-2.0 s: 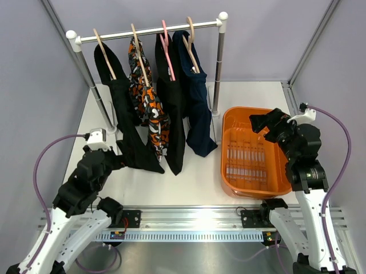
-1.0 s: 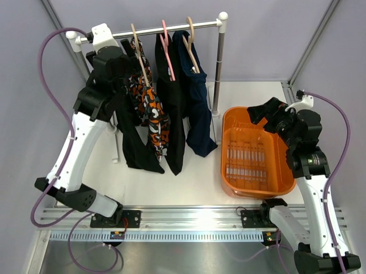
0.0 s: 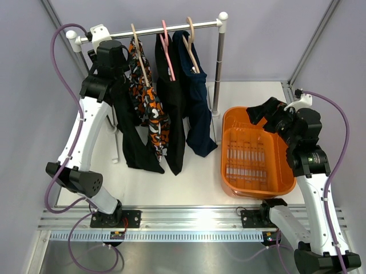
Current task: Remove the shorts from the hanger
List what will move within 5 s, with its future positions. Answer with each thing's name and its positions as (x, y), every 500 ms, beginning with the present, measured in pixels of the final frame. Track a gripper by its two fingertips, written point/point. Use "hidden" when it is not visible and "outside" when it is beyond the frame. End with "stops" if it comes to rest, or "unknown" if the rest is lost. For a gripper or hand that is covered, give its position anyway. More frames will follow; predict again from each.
black drawstring shorts: (129, 117) (130, 115) (127, 113) (130, 164) (149, 188) (151, 183) (151, 182) (148, 177) (143, 178) (145, 179) (159, 182)
orange camouflage shorts: (149, 103) (150, 103) (149, 106) (149, 113) (169, 114) (170, 111) (170, 111) (170, 111) (167, 112) stops
black shorts with white logo: (172, 103) (172, 103) (172, 103) (174, 104) (183, 103) stops
beige hanger: hidden hidden hidden (123, 128) (165, 159) (167, 149) (166, 147) (158, 144) (152, 143) (145, 128) (140, 113)
beige hanger: (141, 62) (141, 62) (141, 62) (142, 62) (151, 63) stops
robot's left gripper: (106, 66)/(118, 61) (113, 62)/(114, 62) (111, 70)/(112, 70) (125, 126)/(125, 126) (166, 167)/(166, 168) (169, 154)/(170, 154) (170, 151)/(170, 152) (152, 148)/(152, 148) (147, 153)/(147, 153) (142, 139)/(143, 139) (141, 112)/(142, 112)
robot's right gripper: (249, 109)/(265, 115) (248, 109)/(265, 114) (245, 111)/(262, 115) (226, 121)/(241, 118) (197, 146)/(211, 138) (194, 151)/(209, 143) (189, 142)/(195, 140) (206, 120)/(206, 120) (202, 116)/(202, 116) (188, 128)/(188, 128) (171, 142)/(171, 142)

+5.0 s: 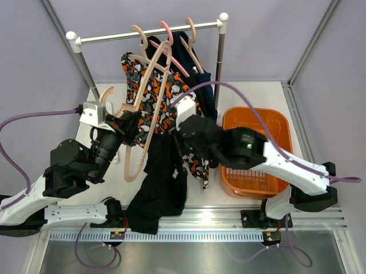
black drawstring shorts: (160, 183) (279, 95) (272, 122) (241, 148) (241, 155) (247, 159) (249, 162) stops
orange camouflage shorts: (166, 113) (168, 114) (172, 115) (163, 115) (161, 115) (161, 115) (157, 115) (158, 115) (161, 115) stops
beige hanger: (140, 111) (115, 114) (113, 123) (113, 127) (113, 110) (112, 92) (114, 78) (114, 74) (111, 77) (109, 75) (108, 76)
robot's left gripper: (139, 111)/(139, 111) (115, 111)/(115, 111) (113, 117)/(114, 117) (112, 117)/(113, 117) (114, 98)/(114, 97) (111, 81)/(111, 81) (114, 64)/(115, 64) (115, 62)/(115, 62) (108, 70)/(113, 69) (96, 72)/(107, 69) (79, 67)/(93, 63)
robot's right gripper: (174, 136)/(174, 136) (337, 36)/(337, 36) (286, 61)/(286, 61) (250, 121)/(250, 121) (245, 142)/(250, 143) (237, 130)/(256, 132) (235, 125)/(254, 126) (230, 124)/(249, 125) (228, 126)/(246, 126) stops

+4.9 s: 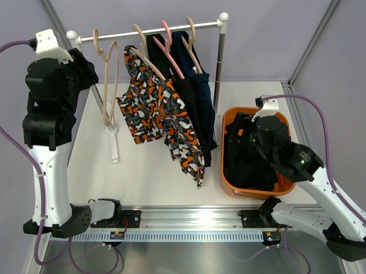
orange camouflage shorts: (161, 115) (161, 115) (161, 115) (161, 115) (161, 115) (156, 117) (153, 114) (146, 155) (141, 178) (140, 182) (136, 188)
black shorts with white logo: (182, 103) (182, 103) (182, 103) (182, 103) (182, 103) (180, 103) (175, 104) (174, 107) (174, 109) stops
beige hanger: (148, 62) (148, 62) hidden (148, 62) (148, 62) hidden hidden (133, 128) (130, 136) (130, 143) (127, 147)
robot's left gripper: (78, 68)/(92, 64) (129, 64)/(145, 63) (140, 59)/(157, 56) (132, 55)/(148, 51) (137, 58)/(152, 54) (143, 57)/(144, 57) (137, 54)/(137, 54) (134, 104)/(134, 104) (134, 130)/(135, 130) (137, 136)/(137, 136) (134, 138)/(134, 138)
robot's right gripper: (228, 126)/(245, 126) (228, 128)/(246, 128) (235, 131)/(252, 131) (235, 132)/(253, 132) (236, 133)/(253, 133) (236, 133)/(253, 133) (235, 132)/(252, 133) (217, 136)/(233, 133) (186, 144)/(202, 138) (155, 136)/(172, 129) (149, 130)/(163, 125)

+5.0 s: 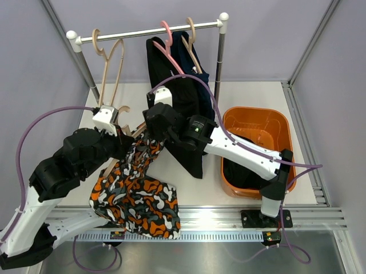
orange camouflage shorts: (136, 188) (134, 188) (127, 188) (127, 191) (135, 198) (184, 145) (271, 108) (298, 124) (283, 139) (267, 157) (266, 157)
beige hanger: (127, 147) (129, 146) (127, 143) (127, 127) (140, 112) (135, 82) (133, 74) (133, 69) (133, 71) (128, 73) (130, 75)
robot's left gripper: (133, 138)/(134, 138) (134, 139)/(135, 139) (129, 140)/(129, 140) (123, 130)/(123, 130) (141, 94)/(141, 94) (134, 62)/(135, 62) (134, 57)/(134, 57) (133, 52)/(133, 52) (133, 59)/(136, 59) (128, 65)/(137, 64) (119, 63)/(138, 62)
robot's right gripper: (150, 129)/(163, 124) (161, 120)/(163, 119) (172, 104)/(172, 104) (168, 124)/(168, 124) (162, 143)/(162, 143) (216, 88)/(216, 88) outside outside (295, 79)/(295, 79) (256, 110)/(256, 110) (247, 120)/(247, 120)

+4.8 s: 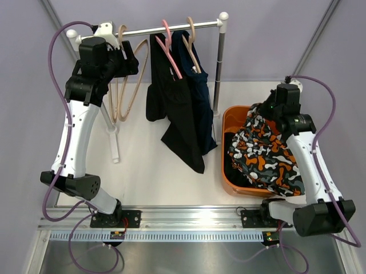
black shorts with white logo: (174, 106) (174, 106) (174, 106) (174, 106) (174, 106) (173, 105) (169, 106) (154, 119) (139, 146) (129, 163) (128, 165)
pink hanger: (169, 55) (169, 55) (169, 55) (169, 55) (169, 55) (168, 55) (165, 58) (152, 73) (141, 102) (129, 126) (129, 128)
robot's left gripper: (120, 64)/(137, 62) (110, 60)/(133, 58) (137, 63)/(160, 65) (160, 60)/(182, 60) (159, 56)/(181, 54) (163, 57)/(181, 56) (168, 57)/(169, 57) (152, 61)/(153, 61) (142, 104)/(142, 104) (132, 126)/(132, 126) (130, 131)/(130, 131)
robot's right gripper: (259, 109)/(259, 109) (241, 136)/(241, 136) (249, 106)/(260, 113) (261, 116)/(271, 122) (246, 137)/(248, 138) (240, 124)/(241, 125) (250, 109)/(253, 111) (255, 104)/(260, 107) (205, 110)/(212, 109) (158, 113)/(171, 110) (167, 101)/(167, 101)

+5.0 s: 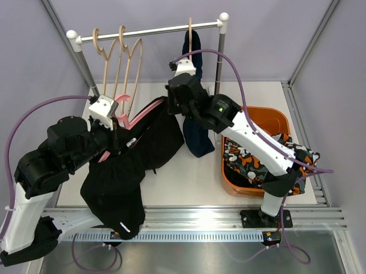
black shorts with white logo: (128, 166) (130, 166) (133, 179) (193, 117) (289, 106) (259, 124) (251, 138) (253, 140) stops
navy shorts: (194, 100) (194, 100) (194, 100) (194, 100) (197, 92) (196, 92) stops
pink hanger: (129, 128) (134, 120) (136, 119) (147, 112) (149, 110) (148, 110) (150, 100) (146, 84) (147, 73) (148, 65) (147, 75)
robot's left gripper: (130, 131)/(130, 131) (129, 133)/(129, 133) (130, 118)/(130, 119) (147, 102)/(147, 103) (149, 100)/(149, 100) (149, 100)/(149, 100) (152, 88)/(152, 88) (145, 67)/(145, 67) (146, 52)/(147, 52) (148, 58)/(151, 58) (129, 51)/(147, 51)
robot's right gripper: (169, 100)/(169, 100) (179, 93)/(179, 93) (158, 128)/(158, 128) (234, 57)/(234, 57) (330, 30)/(330, 30) (273, 84)/(273, 84) (239, 156)/(239, 156) (252, 123)/(263, 129) (251, 124)/(262, 129) (251, 126)/(262, 130) (249, 129)/(261, 133)

